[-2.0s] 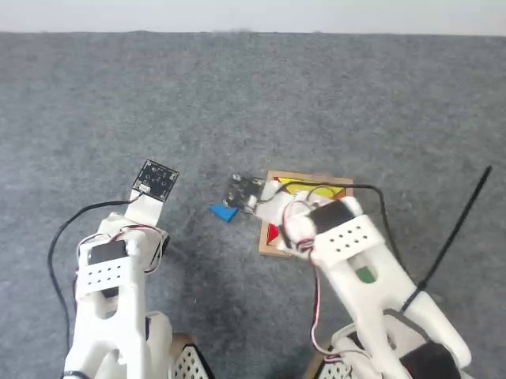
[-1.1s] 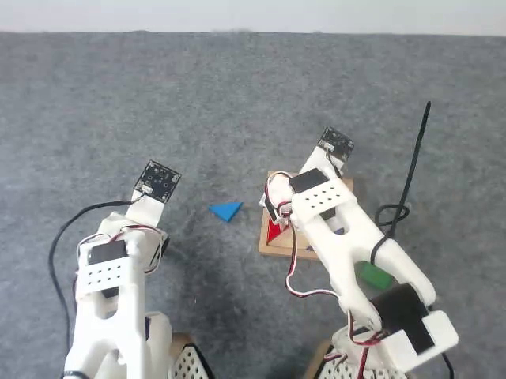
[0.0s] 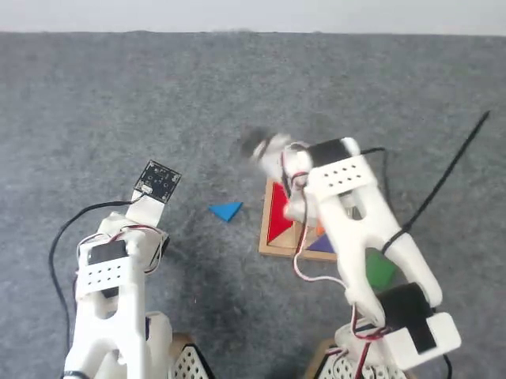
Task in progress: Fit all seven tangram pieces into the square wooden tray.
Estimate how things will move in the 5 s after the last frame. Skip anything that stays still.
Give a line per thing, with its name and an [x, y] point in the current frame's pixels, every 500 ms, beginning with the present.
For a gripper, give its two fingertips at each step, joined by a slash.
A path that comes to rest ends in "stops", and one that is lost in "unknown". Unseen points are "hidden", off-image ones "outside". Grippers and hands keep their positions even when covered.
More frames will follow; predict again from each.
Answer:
right gripper: [315, 205]/[321, 200] [320, 224]/[320, 216] [320, 224]/[321, 216] [321, 221]/[324, 213] [327, 215]/[330, 207] [321, 227]/[324, 219] [307, 228]/[310, 220] [344, 245]/[354, 231] [382, 262]/[399, 242] [380, 275]/[399, 250] [374, 278]/[389, 252]

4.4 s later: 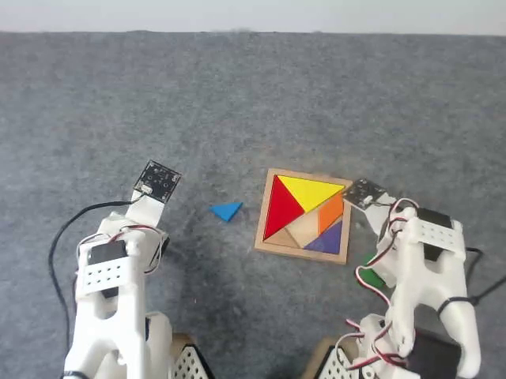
green square piece: [376, 272] [372, 271] [368, 269] [366, 267] [365, 265] hidden hidden hidden [301, 230] [301, 230] [306, 235]
right gripper: [381, 274]/[401, 249] [375, 277]/[391, 252] [369, 280]/[380, 254] [365, 279]/[377, 254] [359, 264]/[375, 242] [328, 237]/[348, 218] [306, 237]/[327, 219] [300, 233]/[318, 218] [310, 229]/[321, 219] [311, 225]/[319, 218] [305, 223]/[312, 217]

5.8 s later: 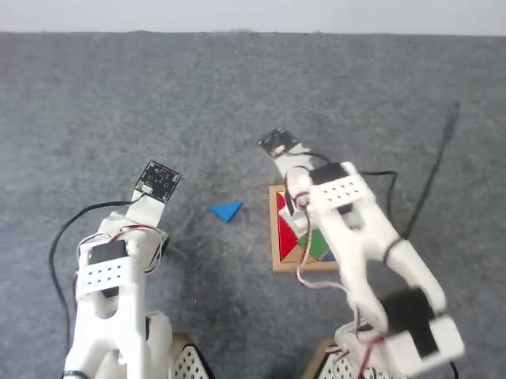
small tan triangle: [298, 256] [298, 256] [298, 256] [298, 256] [298, 256] [298, 256] [298, 256] [299, 256] [300, 257] [300, 257] [310, 260]
right gripper: [307, 222]/[313, 216] [313, 237]/[319, 230] [317, 234]/[323, 227] [318, 234]/[323, 226] [348, 218]/[353, 211] [346, 222]/[352, 215] [338, 229]/[345, 223] [339, 227]/[345, 220] stops

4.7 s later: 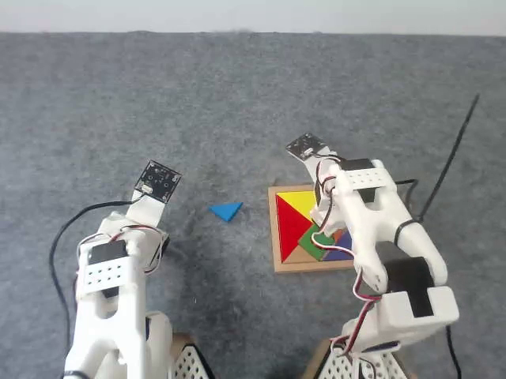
square wooden tray: [315, 227] [321, 231] [323, 232] [323, 232] [324, 231] [332, 227] [332, 227] [335, 232] [338, 235] [342, 234] [354, 228]
green square piece: [316, 242] [327, 243] [330, 243] [330, 242] [332, 241] [339, 236] [339, 237] [345, 244] [349, 247] [352, 246] [366, 241]
large red triangle: [290, 227] [299, 235] [300, 237] [300, 237] [302, 236] [309, 233] [309, 233] [312, 238] [317, 242] [321, 241] [334, 237]
large yellow triangle: [312, 202] [311, 206] [311, 207] [311, 207] [312, 206] [319, 203] [319, 203] [320, 208] [323, 212] [326, 210] [339, 206]
purple triangle: [345, 249] [355, 244] [357, 242] [357, 242] [359, 241] [367, 237] hidden hidden hidden [378, 242] [390, 234]
small tan triangle: [300, 257] [317, 262] [320, 263] [320, 263] [322, 262] [330, 258] [330, 258] [335, 264] [339, 267] [343, 266] [357, 261]
right gripper: [333, 227]/[339, 221] [343, 220]/[350, 214] [343, 218]/[349, 212] [350, 207]/[356, 200] [347, 232]/[353, 226] [352, 226]/[359, 219] [334, 230]/[341, 223] [342, 237]/[353, 221] [350, 221]/[384, 179] [361, 226]/[397, 182] [381, 222]/[416, 171]

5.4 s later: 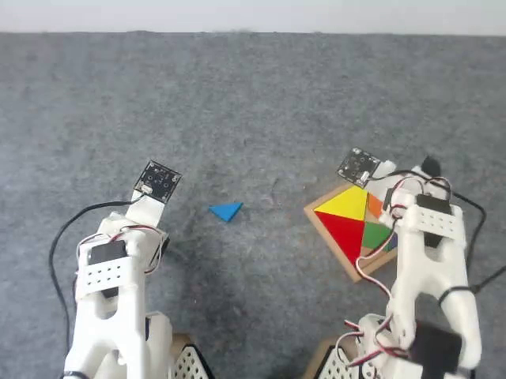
square wooden tray: [364, 223] [364, 223] [364, 223] [364, 223] [366, 224] [364, 226] [318, 222] [306, 218] [297, 215] [297, 215] [302, 216]
green square piece: [376, 237] [376, 237] [376, 237] [376, 237] [378, 237] [376, 238] [323, 237] [309, 233] [298, 231] stops
orange parallelogram: [378, 201] [378, 201] [378, 201] [378, 201] [379, 202] [377, 203] [338, 208] [327, 205] [319, 204] [319, 204] [324, 205]
large red triangle: [345, 234] [345, 234] [345, 234] [345, 234] [347, 235] [345, 236] [293, 223] [281, 218] [272, 214] stops
large yellow triangle: [349, 203] [349, 203] [349, 203] [349, 203] [351, 203] [349, 205] [311, 197] [302, 193] [294, 190] stops
purple triangle: [399, 228] [399, 228] [399, 228] [399, 228] [401, 228] [398, 230] [349, 240] [336, 238] [325, 237] stops
small tan triangle: [368, 257] [368, 257] [368, 257] [368, 257] [371, 257] [369, 258] [307, 252] [291, 247] [279, 243] stops
right gripper: [398, 218]/[432, 161] [412, 229]/[452, 185] [420, 226]/[454, 198] [412, 210]/[426, 199] [408, 209]/[415, 204] [401, 209]/[408, 204] [349, 214]/[356, 211] [335, 202]/[341, 199] [319, 192]/[325, 190] [301, 199]/[308, 195] [310, 204]/[316, 198]

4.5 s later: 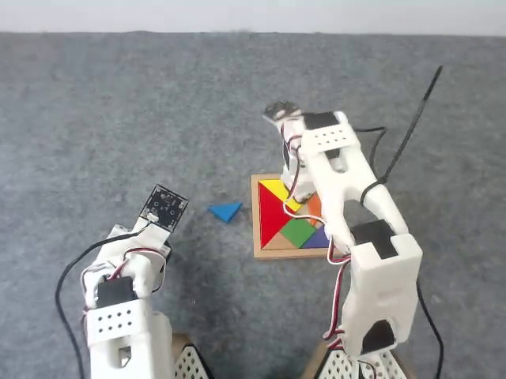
orange parallelogram: [319, 204] [324, 205] [327, 205] stops
large yellow triangle: [294, 190] [298, 191] [301, 191] stops
left gripper: [156, 244]/[164, 246] [156, 244]/[164, 246] [156, 244]/[164, 246] [156, 244]/[164, 246] [156, 244]/[164, 246] [156, 244]/[164, 246] [150, 241]/[158, 243] [124, 230]/[132, 231] [106, 226]/[114, 226] stops
right gripper: [300, 200]/[307, 195] [310, 204]/[317, 199] [321, 207]/[328, 201] [330, 204]/[336, 199] [326, 199]/[332, 193] [329, 195]/[335, 190] [316, 197]/[322, 190] [257, 214]/[261, 198] [232, 220]/[232, 200] [226, 211]/[225, 195] [234, 194]/[237, 181]

